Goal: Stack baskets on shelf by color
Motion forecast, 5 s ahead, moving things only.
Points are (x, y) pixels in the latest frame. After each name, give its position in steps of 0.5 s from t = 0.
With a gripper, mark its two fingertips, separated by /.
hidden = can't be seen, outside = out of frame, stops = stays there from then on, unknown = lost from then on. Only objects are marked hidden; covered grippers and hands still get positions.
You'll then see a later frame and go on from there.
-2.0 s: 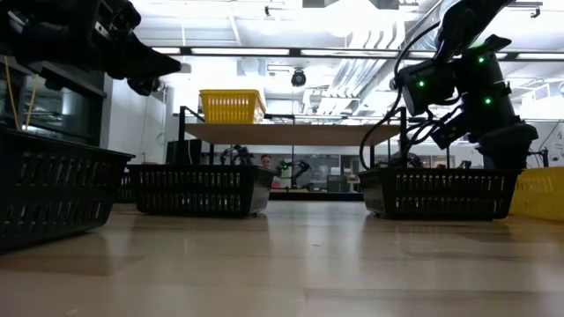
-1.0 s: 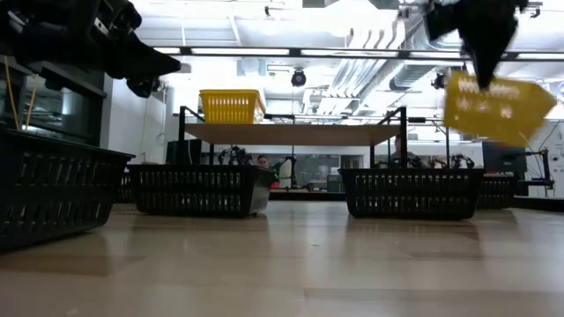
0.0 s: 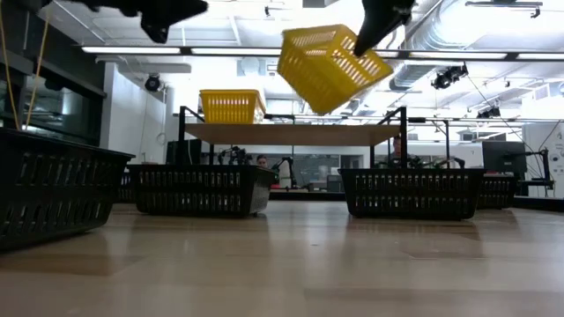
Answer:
yellow plastic basket: (331, 68) (313, 66) (300, 60) (298, 53) (296, 54) (294, 51) (236, 0) (234, 30) (232, 60) (232, 85) (236, 90)
robot's left gripper: (212, 7)/outside (261, 19)/(276, 14) (272, 12)/(291, 20) (272, 34)/(288, 41) (278, 39)/(278, 40) (274, 40)/(274, 40) outside (222, 39)/(222, 39) (216, 76)/(216, 76) (215, 82)/(215, 82) (219, 85)/(221, 84)
robot's right gripper: (358, 55)/(358, 55) (338, 59)/(338, 59) (333, 43)/(333, 43) (333, 37)/(333, 37) (331, 35)/(331, 35) (325, 4)/(336, 8) outside outside stops

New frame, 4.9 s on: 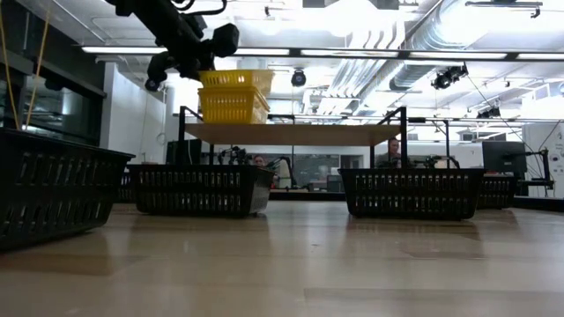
robot's left gripper: (218, 84)/(219, 83) (221, 77)/(230, 74) (214, 52)/(225, 49) (228, 51)/(228, 51) (229, 73)/(229, 73) (228, 65)/(228, 65) (206, 12)/(206, 12) (190, 16)/(190, 16) (189, 6)/(189, 6) stops
robot's right gripper: outside outside outside outside outside outside (336, 67)/(345, 67) (306, 80)/(306, 80) (296, 100)/(296, 100) (286, 109)/(286, 109) (276, 113)/(276, 113)

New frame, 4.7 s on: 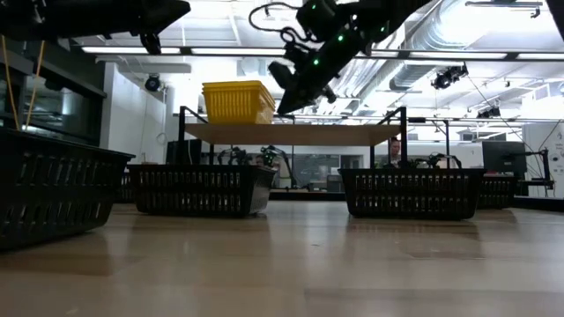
robot's right gripper: (278, 113)/(278, 113) (276, 109)/(276, 109) (277, 110)/(277, 110) (267, 108)/(267, 108) (289, 91)/(289, 91) (365, 59)/(365, 59) (419, 71)/(419, 71) (421, 71)/(421, 71) (422, 71)/(422, 71) (422, 73)/(422, 73) (437, 95)/(437, 95)

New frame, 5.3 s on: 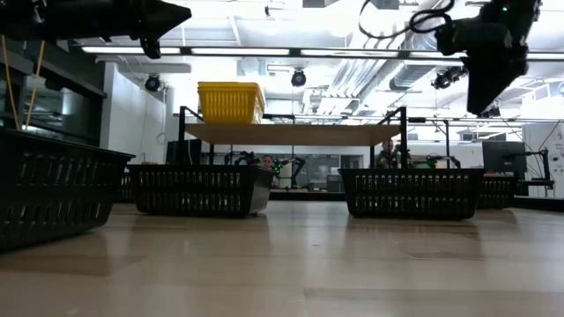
black plastic basket: (472, 192) (472, 192) (472, 192) (473, 190) (488, 166) (441, 140) (395, 114) (348, 87) (346, 95) (338, 100) (326, 103)
robot's right gripper: (472, 112)/(476, 114) (481, 163)/(492, 161) (459, 176)/(467, 171) (466, 192)/(471, 186) (473, 164)/(473, 164) (393, 48)/(393, 48) (338, 47)/(338, 47) (330, 75)/(330, 75) (330, 78)/(332, 79) (318, 71)/(332, 74) (377, 78)/(382, 76)

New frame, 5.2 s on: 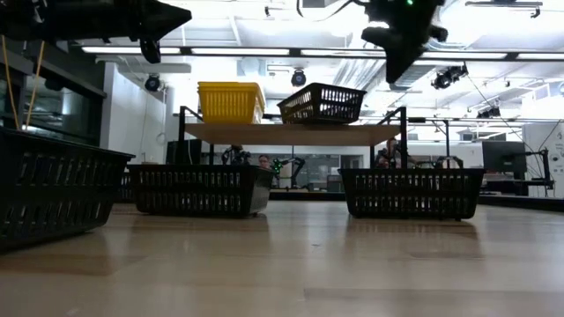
black plastic basket: (322, 105) (319, 105) (312, 106) (301, 106) (295, 107) (288, 107) stops
robot's left gripper: (191, 13)/(191, 13) (191, 18)/(191, 18) (191, 19)/(191, 19) (191, 19)/(191, 19) (191, 19)/(191, 19) (191, 19)/(191, 19) (191, 19)/(191, 19) (180, 18)/(180, 18) (150, 50)/(150, 50) (151, 54)/(151, 54) (163, 48)/(163, 48)
robot's right gripper: (390, 83)/(391, 83) (374, 106)/(374, 106) (341, 111)/(341, 111) (334, 111)/(334, 111) (321, 112)/(321, 112) (317, 110)/(317, 110) (326, 103)/(326, 103) (352, 69)/(352, 69) (366, 39)/(366, 39) (417, 46)/(417, 46) (416, 54)/(416, 54)

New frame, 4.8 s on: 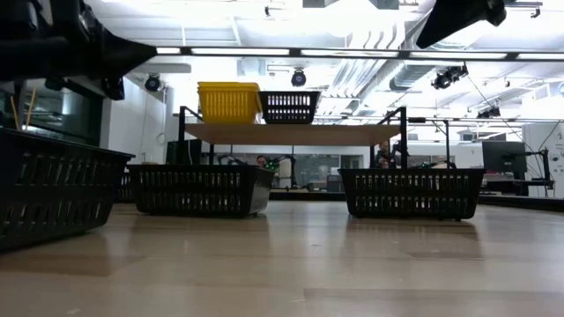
black plastic basket: (412, 194) (412, 194) (412, 194) (412, 194) (412, 194) (416, 184) (394, 94) (326, 11) (298, 36) (298, 55) (298, 67)
robot's left gripper: (157, 51)/(157, 51) (186, 55)/(186, 55) (185, 33)/(185, 33) (183, 35)/(183, 35) (183, 35)/(183, 35) (184, 37)/(184, 37) (184, 38)/(184, 38) (185, 31)/(185, 31) (188, 38)/(188, 38) stops
robot's right gripper: (420, 47)/(420, 47) (429, 71)/(429, 71) (496, 101)/(499, 101) (471, 122)/(495, 122) (453, 183)/(480, 187) (455, 185)/(458, 185) (399, 46)/(399, 46) outside (283, 20)/(283, 20) (288, 38)/(288, 38) (288, 45)/(288, 45)

